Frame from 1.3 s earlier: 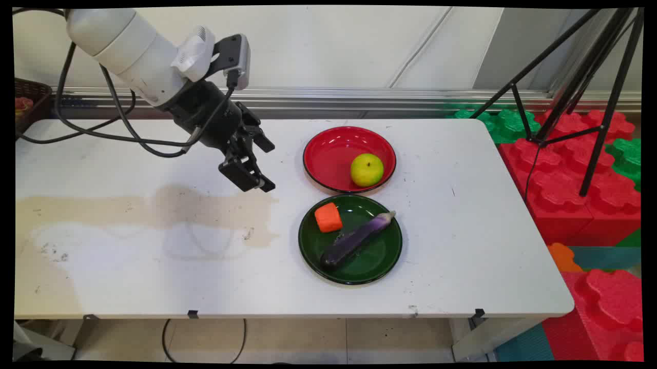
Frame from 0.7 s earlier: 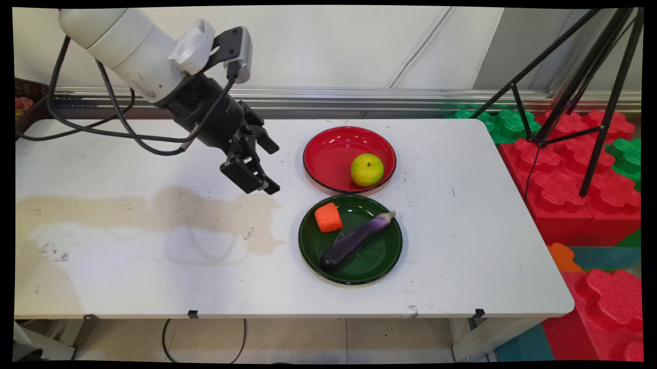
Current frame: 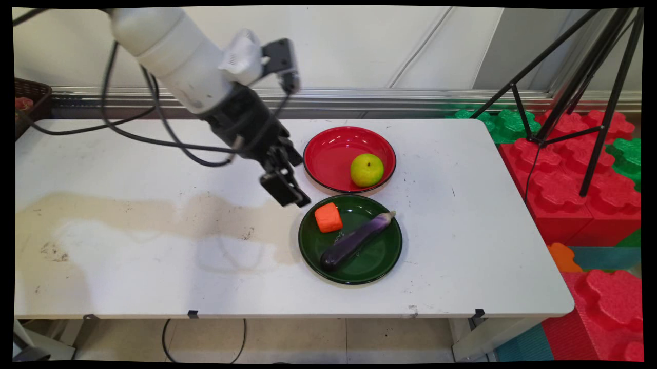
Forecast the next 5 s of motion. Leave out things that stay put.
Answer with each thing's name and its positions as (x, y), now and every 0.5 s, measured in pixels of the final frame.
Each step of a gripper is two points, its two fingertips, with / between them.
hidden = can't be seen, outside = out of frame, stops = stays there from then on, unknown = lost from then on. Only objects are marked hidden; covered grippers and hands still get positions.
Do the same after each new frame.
purple eggplant: (356, 241) (356, 241) (356, 241) (356, 241) (356, 241) (358, 241) (359, 241) (360, 229) (352, 207) (340, 171) (331, 132)
black two-finger gripper: (306, 203)/(300, 162) (337, 223)/(325, 184) (358, 242)/(344, 204) (366, 251)/(351, 217) (366, 252)/(352, 224) (364, 250)/(354, 229) (362, 249)/(356, 233) (366, 237)/(359, 221) (362, 215)/(354, 199) (350, 177)/(342, 161) (340, 137)/(333, 122)

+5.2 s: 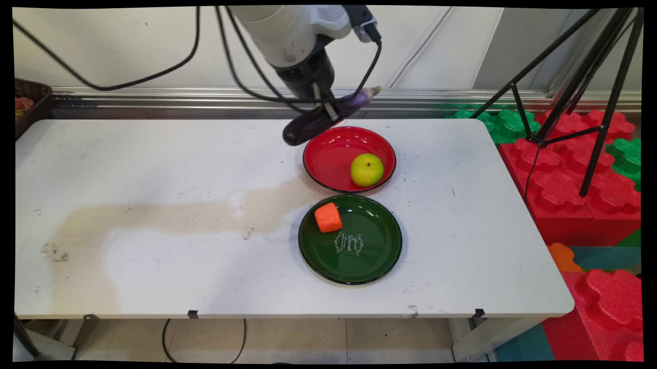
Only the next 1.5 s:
purple eggplant: (327, 117) (337, 117) (340, 127) (340, 138)
black two-finger gripper: (336, 121)/(330, 107) (344, 121)/(339, 108) (347, 130)/(342, 118) (346, 140)/(342, 128)

